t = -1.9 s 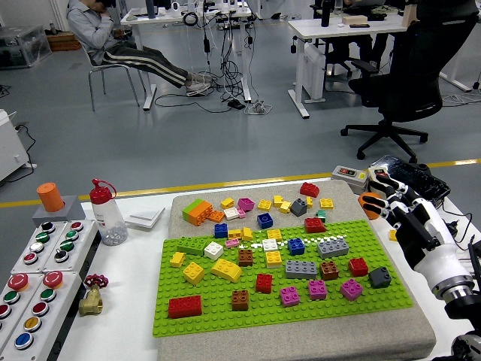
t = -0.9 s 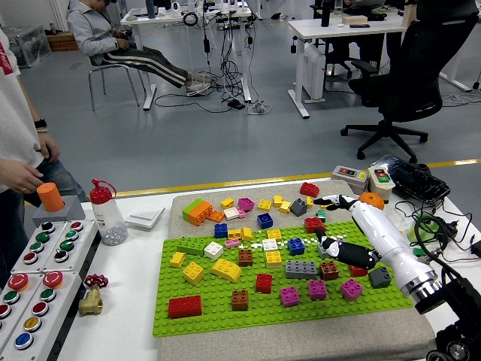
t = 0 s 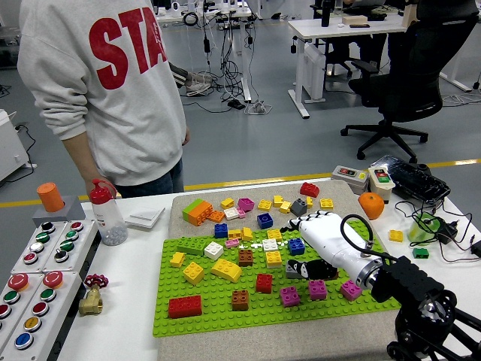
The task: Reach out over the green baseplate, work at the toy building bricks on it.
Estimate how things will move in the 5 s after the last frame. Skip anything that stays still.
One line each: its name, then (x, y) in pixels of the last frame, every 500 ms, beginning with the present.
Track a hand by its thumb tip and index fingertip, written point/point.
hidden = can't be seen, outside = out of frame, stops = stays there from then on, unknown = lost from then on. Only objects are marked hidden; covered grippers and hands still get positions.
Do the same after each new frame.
long gray brick: (301, 269) (301, 269) (301, 269) (301, 269) (301, 269) (301, 269) (301, 267) (301, 266) (301, 267) (298, 266) (292, 264)
magenta square brick: (289, 296) (289, 296) (289, 296) (289, 296) (289, 295) (290, 295) (233, 276) (222, 288) stops
white five-fingered robot hand: (289, 262)/(280, 230) (286, 265)/(278, 237) (290, 273)/(283, 244) (291, 280)/(284, 252) (293, 280)/(288, 254) (295, 276)/(289, 253) (298, 274)/(292, 253) (300, 275)/(294, 253) (297, 275)/(294, 254) (294, 274)/(291, 253) (287, 271)/(285, 253)
human hand on the left: (112, 193)/(106, 200) (139, 196)/(131, 202) (169, 177)/(165, 184) (171, 183)/(168, 189) (199, 182)/(199, 189) (283, 284)/(291, 304) (233, 267)/(232, 284) (217, 254)/(218, 269) (191, 156)/(187, 165) (168, 163)/(168, 168) (164, 173)/(165, 178)
human hand on the right: (183, 142)/(184, 145) (258, 158)/(262, 163) (261, 180)/(268, 188) (260, 185)/(268, 193) (264, 170)/(272, 179) (292, 147)/(302, 152) (293, 153)/(298, 157) (302, 160)/(307, 164) (298, 159)/(299, 162) (289, 162)/(290, 167) (282, 152)/(283, 157)

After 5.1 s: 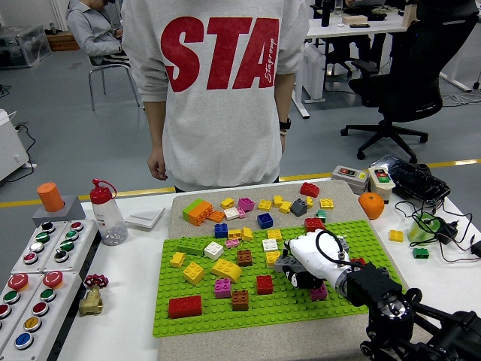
long gray brick: (291, 264) (283, 278) (272, 304) (278, 307) (279, 308) (278, 310) (280, 312) (283, 313) stops
white five-fingered robot hand: (286, 270)/(284, 253) (278, 283)/(276, 268) (268, 309)/(264, 294) (273, 311)/(268, 297) (274, 313)/(269, 298) (273, 315)/(268, 300) (274, 319)/(266, 300) (275, 320)/(263, 293) (272, 314)/(260, 290) (269, 315)/(262, 298) (275, 327)/(269, 314)

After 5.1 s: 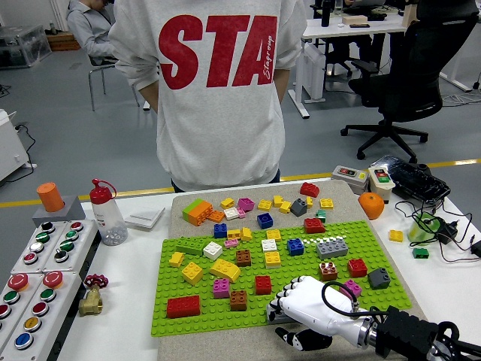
white five-fingered robot hand: (276, 329)/(271, 317) (275, 329)/(271, 318) (276, 327)/(271, 318) (273, 317)/(270, 309) (278, 282)/(275, 273) (311, 261)/(302, 232) (333, 260)/(322, 224) (350, 273)/(334, 238) (358, 289)/(335, 259) (356, 289)/(336, 264) (356, 293)/(336, 268)
human hand on the left: outside outside outside outside outside outside outside (171, 162)/(168, 167) (183, 154)/(180, 159) (183, 159)/(183, 164) (182, 160)/(183, 165)
human hand on the right: outside outside outside outside outside outside (284, 156)/(288, 164) (313, 182)/(324, 196) (310, 206)/(330, 226) stops

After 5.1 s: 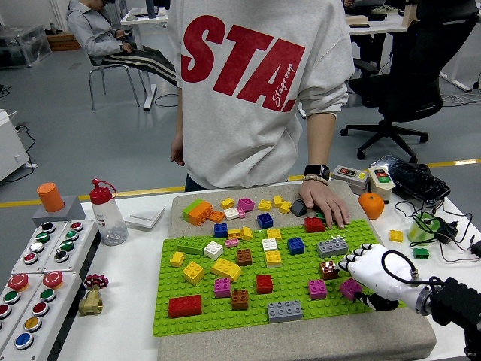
magenta square brick: (351, 290) (351, 290) (351, 288) (350, 287) (350, 286) (349, 285) (338, 284) (307, 289) (283, 299) stops
white five-fingered robot hand: (356, 294)/(336, 269) (354, 299)/(334, 276) (356, 295)/(341, 277) (356, 294)/(341, 277) (356, 292)/(341, 276) (356, 290)/(340, 275) (345, 290)/(328, 274) (315, 295)/(298, 280) (291, 304)/(272, 290) stops
human hand on the left: (181, 160)/(183, 165) (181, 160)/(183, 165) (181, 160)/(182, 165) (180, 159)/(182, 165) (181, 160)/(182, 166) (181, 161)/(182, 166) (181, 161)/(182, 166) (125, 26)/(116, 35) outside outside outside

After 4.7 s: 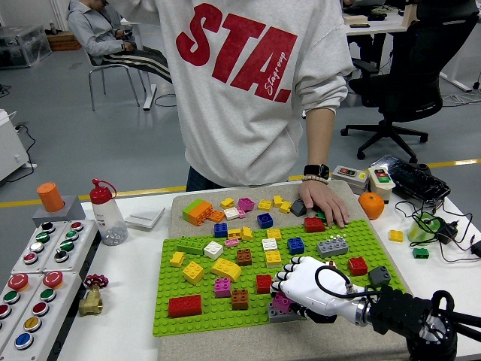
white five-fingered robot hand: (290, 306)/(272, 293) (292, 307)/(274, 294) (292, 306)/(274, 293) (292, 309)/(273, 295) (293, 309)/(269, 292) (294, 309)/(269, 286) (286, 316)/(265, 277) (272, 321)/(268, 266) (271, 317)/(269, 263) (273, 316)/(270, 263) (280, 316)/(276, 263)
human hand on the left: outside outside outside (187, 29)/(182, 35) (202, 145)/(197, 152) (184, 178)/(181, 183) stops

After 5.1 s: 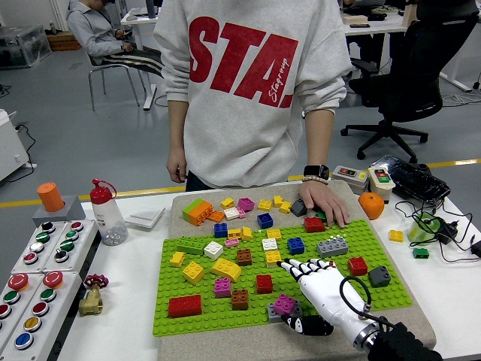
white five-fingered robot hand: (282, 317)/(277, 262) (286, 318)/(280, 266) (282, 316)/(277, 272) (280, 314)/(274, 271) (280, 310)/(274, 269) (274, 311)/(267, 269) (280, 304)/(274, 296) (282, 308)/(275, 302) (285, 309)/(278, 303) (286, 311)/(280, 305) (285, 315)/(278, 309)

